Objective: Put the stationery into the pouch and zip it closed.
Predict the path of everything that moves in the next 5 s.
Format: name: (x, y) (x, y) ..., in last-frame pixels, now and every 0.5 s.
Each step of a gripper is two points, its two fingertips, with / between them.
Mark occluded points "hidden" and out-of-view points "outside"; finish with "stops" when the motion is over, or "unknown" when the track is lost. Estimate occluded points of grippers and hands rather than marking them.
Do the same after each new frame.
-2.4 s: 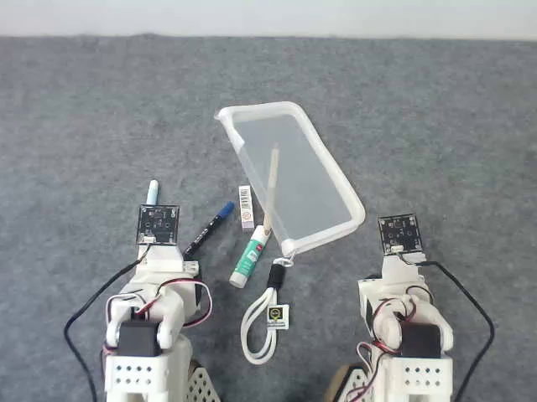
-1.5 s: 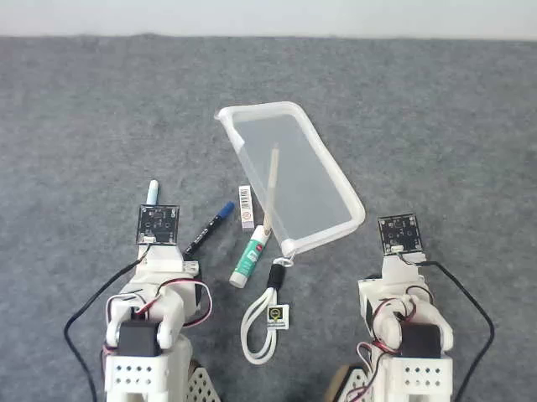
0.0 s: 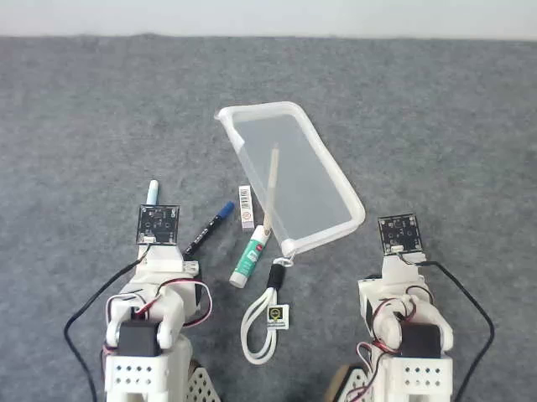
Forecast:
left gripper: (164, 256)/(171, 256) (164, 256)/(171, 256) (164, 256)/(171, 256) (164, 254)/(171, 254) (164, 251)/(171, 250) (164, 247)/(171, 246) (154, 242)/(161, 242) (152, 232)/(159, 231) stops
right gripper: (376, 275)/(383, 273) (376, 275)/(383, 273) (376, 275)/(383, 273) (375, 271)/(382, 269) (374, 264)/(381, 262) (374, 258)/(380, 255) (368, 234)/(374, 229) (326, 237)/(331, 232) (287, 260)/(298, 253) (271, 273)/(290, 266) (269, 277)/(290, 271)

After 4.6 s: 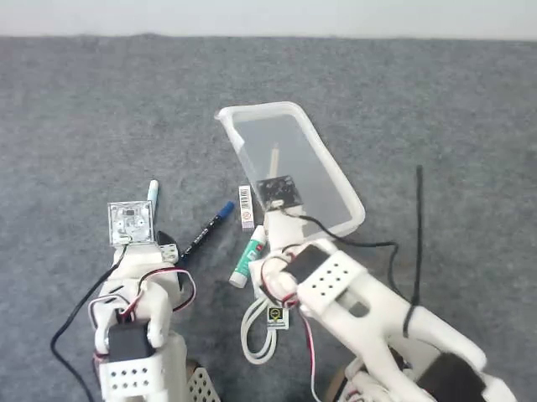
translucent white mesh zipper pouch: (291, 176) (291, 176) (291, 174) (289, 169) (286, 161) (282, 154) (280, 153) (276, 157) (267, 158) (251, 159) (234, 161)
left gripper: (152, 232)/(159, 231) (154, 232)/(160, 231) (154, 232)/(160, 231) (156, 226)/(175, 226) (159, 215)/(198, 217) (163, 205)/(222, 208) (174, 201)/(241, 208) (184, 200)/(246, 212) (186, 195)/(230, 205) (180, 193)/(205, 198) (169, 193)/(180, 195)
right gripper: (269, 276)/(290, 268) (268, 277)/(289, 272) (272, 274)/(286, 271) (271, 258)/(282, 255) (266, 236)/(277, 230) (261, 213)/(272, 205) (255, 209)/(266, 201) (249, 219)/(260, 210) (248, 230)/(259, 221) (259, 227)/(270, 217) (276, 214)/(287, 204)

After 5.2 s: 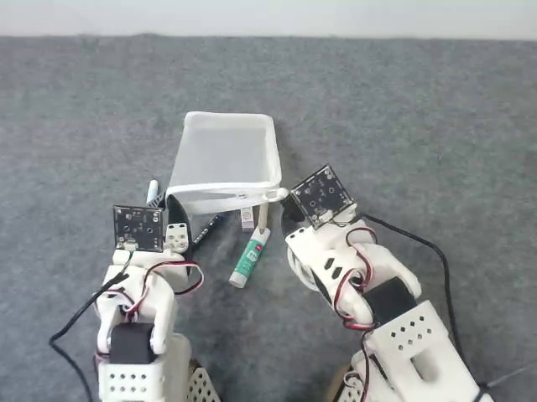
translucent white mesh zipper pouch: (227, 162) (235, 165) (249, 170) (245, 175) (236, 184) (186, 185) (164, 185) stops
small eraser with barcode sleeve: (246, 208) (246, 208) (246, 208) (246, 208) (246, 208) (246, 208) (246, 208) (246, 208) (246, 208) (245, 209) (246, 219)
left gripper: (164, 193)/(170, 194) (164, 194)/(184, 197) (163, 195)/(206, 203) (173, 196)/(196, 206) (175, 206)/(181, 210) (125, 205)/(132, 209) (103, 206)/(110, 209) (98, 207)/(106, 210) stops
right gripper: (283, 209)/(294, 199) (302, 204)/(314, 194) (312, 206)/(328, 195) (302, 216)/(320, 205) (305, 216)/(333, 195) (310, 212)/(336, 193) (292, 200)/(317, 185) (259, 182)/(285, 173) (244, 178)/(272, 173) (247, 187)/(268, 183) (256, 188)/(267, 186)

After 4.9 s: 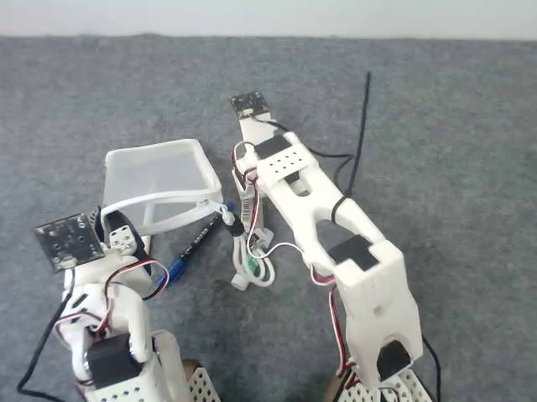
translucent white mesh zipper pouch: (160, 186) (160, 186) (160, 186) (184, 189) (181, 168) (185, 159) (185, 159) (185, 160) stops
beige retractable pen: (259, 190) (271, 199) (284, 206) (282, 210) (254, 191) (237, 148) (215, 116) (206, 103) (196, 124) (214, 159) (195, 164)
left gripper: (98, 207)/(106, 210) (98, 207)/(106, 210) (98, 207)/(106, 210) (122, 194)/(130, 199) (114, 160)/(122, 162) (128, 152)/(137, 151) (128, 152)/(137, 151) (128, 152)/(138, 152) stops
right gripper: (254, 188)/(264, 187) (265, 184)/(276, 183) (275, 182)/(288, 180) (270, 191)/(286, 184) (238, 176)/(260, 168) (222, 135)/(246, 128) (200, 105)/(227, 97) (192, 91)/(215, 85) (183, 121)/(202, 111) (188, 136)/(211, 111) (182, 147)/(204, 126)

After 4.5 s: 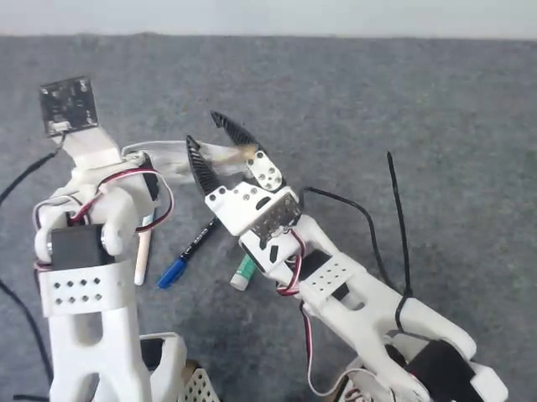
translucent white mesh zipper pouch: (185, 163) (185, 164) (183, 164) (172, 157) (151, 155) stops
beige retractable pen: (214, 159) (195, 164) (178, 167) (164, 166) (141, 164) (137, 163) stops
green and white glue stick: (252, 259) (252, 259) (252, 259) (252, 259) (252, 259) (252, 259) (252, 259) (253, 256) (267, 252) (270, 251) (272, 239)
left gripper: (127, 155)/(136, 154) (127, 156)/(136, 155) (124, 157)/(134, 156) (109, 157)/(118, 156) (91, 158)/(100, 156) stops
right gripper: (188, 136)/(211, 111) (182, 147)/(204, 126) (182, 159)/(202, 140) (207, 173)/(227, 153) (238, 201)/(260, 190) (249, 226)/(274, 219) (249, 237)/(276, 232) (248, 242)/(274, 239) (261, 238)/(279, 238) (262, 234)/(281, 234) (264, 221)/(284, 220)

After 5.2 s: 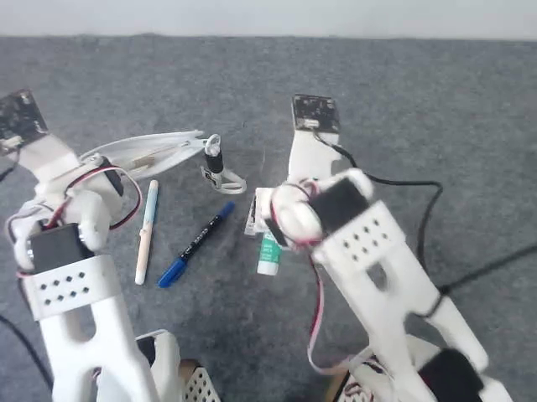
green and white glue stick: (273, 234) (254, 209) (231, 160) (193, 116) (176, 112) (172, 128) (162, 151) (151, 174) (147, 184) (151, 176) (155, 168)
right gripper: (264, 217)/(285, 215) (241, 191)/(265, 184) (214, 144)/(242, 134) (175, 102)/(205, 91) (158, 100)/(185, 88) (154, 119)/(177, 106) (141, 144)/(163, 130) (129, 168)/(149, 153) (124, 181)/(143, 165) (131, 174)/(148, 158) (137, 168)/(154, 151)

